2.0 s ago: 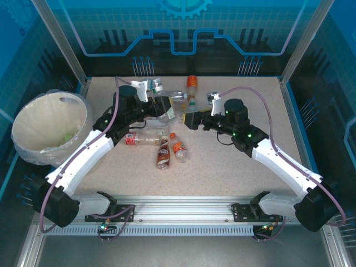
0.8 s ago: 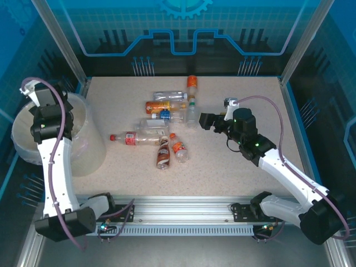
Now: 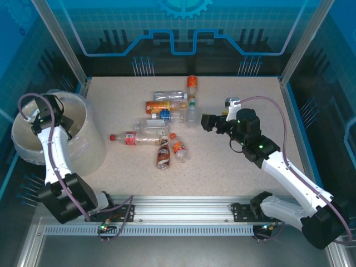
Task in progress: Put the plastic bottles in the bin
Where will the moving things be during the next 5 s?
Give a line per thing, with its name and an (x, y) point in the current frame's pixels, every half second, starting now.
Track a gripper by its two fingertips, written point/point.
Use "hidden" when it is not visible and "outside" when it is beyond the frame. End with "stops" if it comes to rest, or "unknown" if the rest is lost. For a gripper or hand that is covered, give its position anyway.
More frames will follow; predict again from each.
brown coffee bottle: (164, 153) (164, 153) (164, 153) (164, 153) (164, 153) (164, 153) (163, 153) (163, 153) (142, 142) (105, 123) (69, 104)
robot's left gripper: (54, 137)/(62, 125) (50, 139)/(63, 119) (56, 116)/(71, 97) (104, 108)/(123, 97) (146, 142)/(165, 136) (154, 154)/(171, 151) (157, 156)/(170, 155) (161, 158)/(171, 158) (162, 145)/(172, 145) (135, 110)/(146, 108) (80, 100)/(92, 94)
robot's right gripper: (204, 115)/(222, 113) (208, 115)/(226, 114) (209, 116)/(228, 114) (209, 117)/(227, 115) (209, 120)/(227, 119) (211, 120)/(229, 119) (212, 122)/(230, 121) (207, 125)/(224, 123) (206, 124)/(224, 120) (203, 125)/(220, 121) (200, 125)/(218, 120)

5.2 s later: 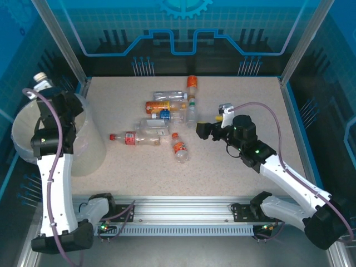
brown coffee bottle: (55, 97) (55, 104) (56, 111) (56, 118) (72, 129) (75, 131) hidden hidden hidden hidden hidden
robot's left gripper: (57, 105)/(68, 97) (34, 124)/(40, 111) (44, 124)/(42, 112) (52, 126)/(47, 111) (54, 124)/(49, 106) (54, 113)/(56, 91) (92, 106)/(103, 91) (100, 116)/(112, 103) (101, 117)/(113, 105) (101, 118)/(114, 106) (105, 119)/(117, 106)
robot's right gripper: (198, 123)/(215, 118) (194, 118)/(211, 114) (193, 117)/(209, 113) (193, 117)/(209, 113) (195, 116)/(212, 113) (196, 118)/(214, 116) (191, 120)/(208, 118) (188, 116)/(206, 115) (186, 119)/(203, 118) (189, 122)/(201, 121) (194, 123)/(204, 122)

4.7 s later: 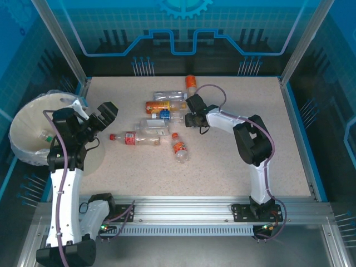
clear bottle with green neck band: (192, 112) (191, 110) (188, 108) (177, 110) (170, 112) (169, 112) (160, 113) (117, 109) (68, 103) (48, 112) (50, 124)
robot's left gripper: (101, 118)/(114, 106) (116, 117)/(127, 106) (148, 116)/(161, 109) (163, 114)/(177, 109) (165, 114)/(178, 109) (168, 113)/(177, 110) (163, 113)/(172, 110) (119, 101)/(130, 97) (61, 96)/(76, 88) (36, 112)/(47, 101) (44, 129)/(53, 117)
robot's right gripper: (190, 122)/(200, 121) (194, 121)/(204, 121) (187, 119)/(195, 118) (175, 122)/(182, 119) (172, 126)/(179, 121) (170, 128)/(177, 122) (170, 129)/(181, 119) (180, 125)/(197, 114) (181, 124)/(198, 114) (180, 125)/(196, 114) (177, 125)/(192, 114)

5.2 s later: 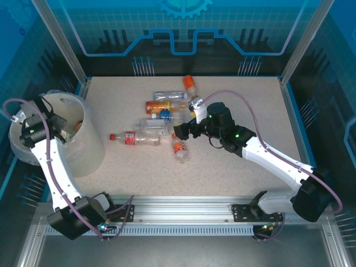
clear bottle with green neck band: (53, 129) (59, 137) hidden hidden (65, 136) stops
large cola bottle with red cap: (136, 139) (136, 139) (136, 139) (136, 139) (136, 139) (136, 139) (136, 139) (136, 139) (135, 139) (134, 137) (131, 129)
robot's left gripper: (46, 134)/(55, 122) (45, 139)/(56, 124) (44, 125)/(56, 107) (87, 106)/(104, 92) (125, 119)/(143, 108) (132, 139)/(146, 124) (127, 144)/(135, 127) (127, 147)/(132, 131) (128, 146)/(133, 133) (128, 141)/(132, 132) (128, 128)/(134, 120)
robot's right gripper: (175, 126)/(191, 115) (173, 126)/(189, 115) (174, 125)/(189, 115) (179, 125)/(196, 115) (185, 124)/(202, 116) (186, 125)/(204, 119) (186, 126)/(205, 120) (187, 127)/(205, 121) (188, 127)/(206, 121) (188, 126)/(207, 121) (195, 124)/(214, 124)

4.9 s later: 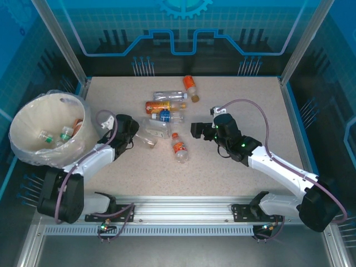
large cola bottle with red cap: (132, 132) (126, 114) (120, 95) (84, 81) (47, 89) (41, 98) (41, 103) (40, 107) (39, 110) (39, 109) (42, 109)
robot's left gripper: (126, 132)/(132, 124) (135, 109)/(143, 106) (119, 86)/(131, 85) (76, 73)/(91, 71) (28, 85)/(43, 79) (29, 100)/(43, 93) (29, 106)/(47, 96) (25, 107)/(39, 94) (38, 136)/(43, 119) (38, 124)/(46, 107) (35, 115)/(40, 103)
robot's right gripper: (195, 124)/(214, 124) (192, 126)/(210, 124) (184, 128)/(200, 122) (176, 124)/(192, 117) (176, 122)/(191, 114) (176, 120)/(192, 111) (176, 120)/(191, 112) stops

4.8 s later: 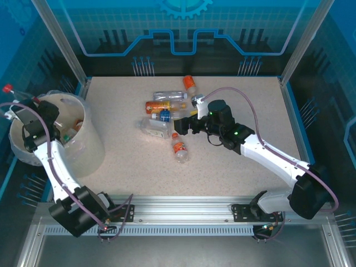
large cola bottle with red cap: (39, 107) (46, 112) (53, 116) stops
small bottle with orange cap and label: (180, 148) (180, 148) (180, 148) (180, 148) (180, 148) (179, 148) (182, 143) (188, 135) (182, 126) (180, 123) (170, 120)
robot's left gripper: (40, 118)/(46, 107) (42, 120)/(43, 108) (60, 126)/(61, 107) (73, 116)/(76, 94) (108, 99)/(117, 84) (128, 104)/(140, 93) (146, 118)/(157, 110) (162, 123)/(174, 116) (175, 125)/(185, 118) (182, 124)/(188, 120) (176, 122)/(182, 118)
robot's right gripper: (175, 121)/(190, 114) (173, 121)/(188, 114) (173, 121)/(188, 114) (180, 130)/(197, 127) (176, 155)/(194, 149) (176, 160)/(190, 155) (177, 157)/(188, 153) (185, 148)/(195, 146) (179, 140)/(187, 138) (176, 137)/(183, 134) (175, 140)/(187, 134)

